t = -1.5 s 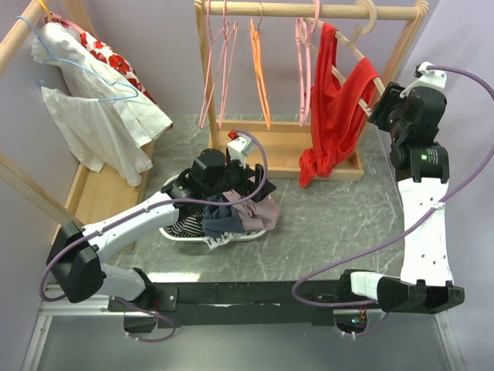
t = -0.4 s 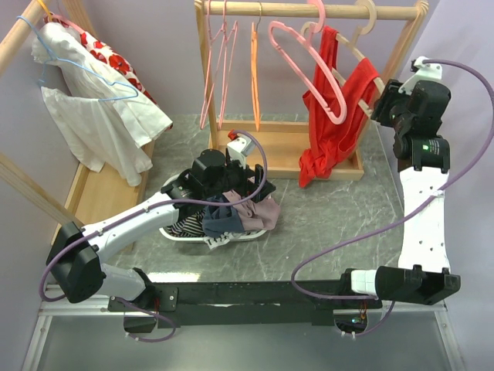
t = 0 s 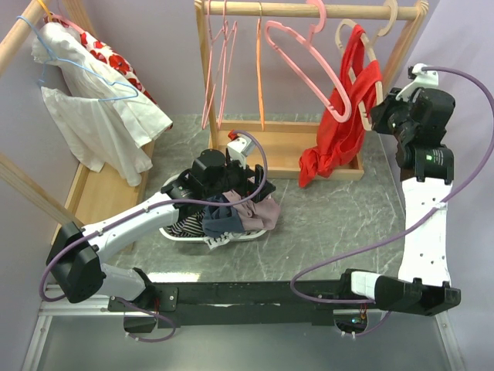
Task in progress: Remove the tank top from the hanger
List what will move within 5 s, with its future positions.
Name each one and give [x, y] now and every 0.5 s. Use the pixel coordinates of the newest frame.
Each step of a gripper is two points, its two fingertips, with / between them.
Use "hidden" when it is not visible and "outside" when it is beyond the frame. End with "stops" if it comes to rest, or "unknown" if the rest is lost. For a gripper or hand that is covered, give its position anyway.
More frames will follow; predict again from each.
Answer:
red tank top: [343, 120] [342, 120] [342, 120] [350, 126] [349, 152] [323, 178] [318, 180] [314, 181] [313, 179] [314, 179] [317, 184]
beige wooden hanger: [363, 66] [365, 67] [367, 68] [376, 88] [377, 129] [334, 180] [322, 185] [314, 187] [313, 184] stops
robot's left gripper: [255, 173]/[275, 187] [255, 173]/[275, 187] [252, 171]/[272, 185] [252, 171]/[272, 185] [249, 173]/[269, 186] [249, 170]/[269, 183] [262, 166]/[282, 175] [257, 163]/[279, 167] [265, 156]/[266, 157] [263, 152]/[266, 152] [257, 152]/[266, 153]
robot's right gripper: [372, 109]/[372, 109] [372, 112]/[373, 113] [377, 107]/[379, 107] [385, 137]/[387, 138] [383, 170]/[384, 170] [350, 211]/[351, 211] [336, 224]/[337, 224] [338, 224]/[339, 224] [341, 223]/[342, 223] [344, 219]/[345, 219] [346, 219]/[347, 219]

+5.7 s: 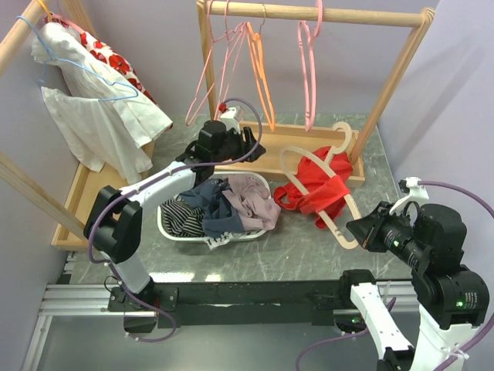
red tank top: [318, 185] [317, 183] [317, 182] [316, 182] [314, 187] [312, 192] [311, 193] stops
beige wooden hanger: [323, 185] [318, 173] [315, 165] [313, 167] [307, 184] [303, 199] [303, 198] [302, 197] [301, 195] [302, 194] [310, 193]
robot's left gripper: [254, 148]/[265, 150] [266, 154]/[279, 154] [280, 156]/[295, 153] [288, 152]/[292, 149] [287, 154]/[290, 153] [288, 158]/[289, 157] [286, 149]/[287, 149] [285, 153]/[286, 153] [285, 151]/[286, 151] [283, 148]/[284, 148] [288, 147]/[289, 146]
robot's right gripper: [348, 220]/[349, 220] [345, 210]/[346, 210] [340, 206]/[341, 206] [336, 212]/[337, 212] [333, 209]/[343, 208] [330, 205]/[341, 207] [315, 209]/[325, 214] [312, 198]/[321, 202] [307, 202]/[315, 205] [309, 203]/[311, 203] [319, 199]/[322, 199]

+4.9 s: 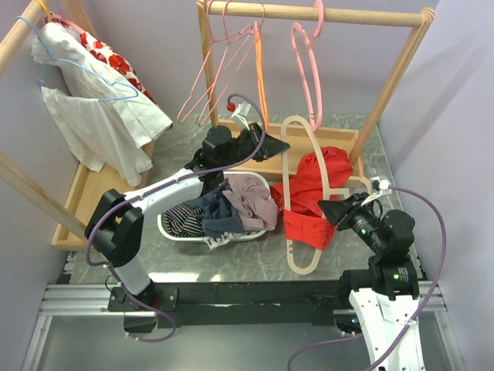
red tank top: [311, 197] [312, 196] [314, 194] [314, 194] [315, 193] [316, 193] [319, 196] [314, 209] stops
beige wooden hanger: [310, 193] [311, 194] [328, 185] [342, 171] [340, 165] [339, 161] [343, 152] [350, 130] [348, 117] [344, 125] [340, 134]
robot's left gripper: [288, 146]/[289, 145] [288, 150]/[289, 150] [283, 161]/[293, 160] [296, 177]/[305, 177] [314, 194]/[322, 199] [316, 205]/[318, 206] [320, 220]/[320, 220] [299, 227]/[309, 240] [303, 192]/[318, 208] [301, 157]/[318, 165] [317, 158]/[334, 163]
robot's right gripper: [319, 200]/[321, 199] [316, 201]/[318, 200] [341, 182]/[343, 182] [348, 171]/[350, 171] [342, 165]/[344, 166] [341, 159]/[343, 159] [349, 154]/[351, 154] [354, 131]/[356, 131] [353, 113]/[355, 113] [347, 122]/[349, 122] [345, 130]/[347, 130]

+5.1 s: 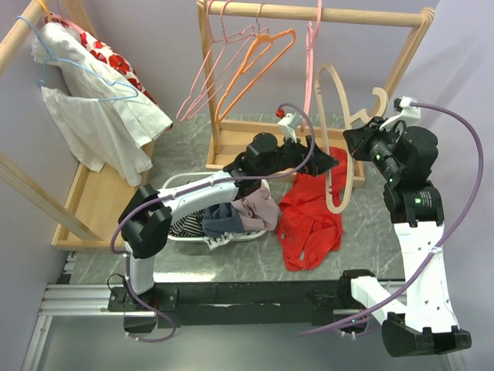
beige wooden hanger: [340, 135] [336, 135] [335, 138] [343, 129] [342, 125] [345, 124] [351, 116] [348, 103] [346, 91] [349, 77] [349, 66]
robot's left gripper: [322, 157]/[339, 162] [330, 158]/[337, 159] [330, 161]/[333, 161] [335, 153]/[338, 153] [332, 149]/[335, 149] [334, 151]/[337, 151] [337, 150]/[342, 149] [315, 158]/[334, 160] [300, 175]/[318, 183] [300, 182]/[317, 193] [298, 185]/[314, 197]
robot's right gripper: [345, 131]/[347, 131] [340, 133]/[342, 133] [333, 137]/[347, 138] [333, 165]/[347, 166] [334, 177]/[340, 178] [338, 178]/[339, 178] [343, 173]/[344, 173] [345, 146]/[346, 146] [361, 120]/[362, 120] [358, 111]/[359, 111] [357, 95]/[358, 95]

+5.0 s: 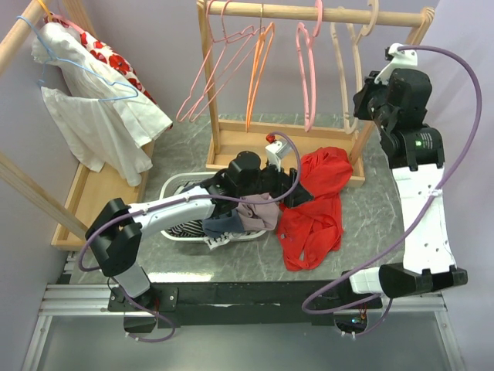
red tank top: [313, 210] [313, 210] [313, 210] [313, 210] [313, 210] [313, 210] [310, 211] [309, 200] [299, 193] [273, 183] [245, 167]
robot's left gripper: [297, 185]/[314, 197] [296, 183]/[313, 196] [288, 178]/[306, 193] [272, 167]/[292, 182] [252, 166]/[274, 179] [249, 168]/[272, 180] [249, 169]/[272, 182] [244, 165]/[268, 175] [215, 158]/[241, 161] [200, 161]/[226, 159] [160, 169]/[183, 159]
robot's right gripper: [356, 95]/[358, 95] [344, 100]/[360, 102] [347, 143]/[376, 153] [319, 183]/[344, 193] [304, 186]/[328, 194] [302, 204]/[321, 210] [305, 210]/[305, 210] [314, 178]/[314, 178] [308, 163]/[308, 163] [271, 144]/[271, 144] [235, 115]/[235, 115]

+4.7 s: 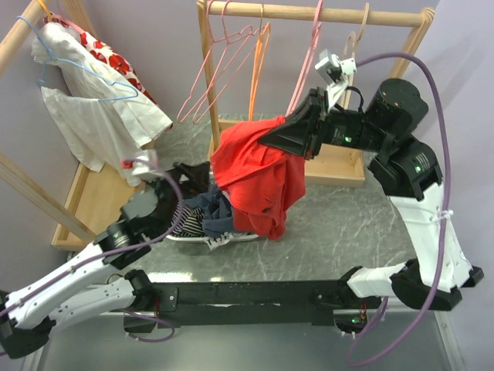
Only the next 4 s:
red tank top: [259, 173] [233, 162] [234, 167] [234, 173] [235, 179] [236, 185] [236, 191] [237, 197] [238, 203]
robot's left gripper: [182, 166]/[207, 160] [158, 173]/[182, 162] [149, 172]/[172, 159] [173, 171]/[200, 163] [195, 172]/[222, 170] [228, 179]/[253, 183] [233, 195]/[256, 195] [231, 196]/[253, 192] [220, 185]/[243, 183]
robot's right gripper: [258, 135]/[258, 135] [218, 113]/[218, 113] [227, 188]/[227, 188] [229, 204]/[229, 203] [238, 203]/[255, 198] [264, 203]/[285, 201] [278, 201]/[301, 200] [289, 194]/[313, 196] [303, 193]/[326, 199]

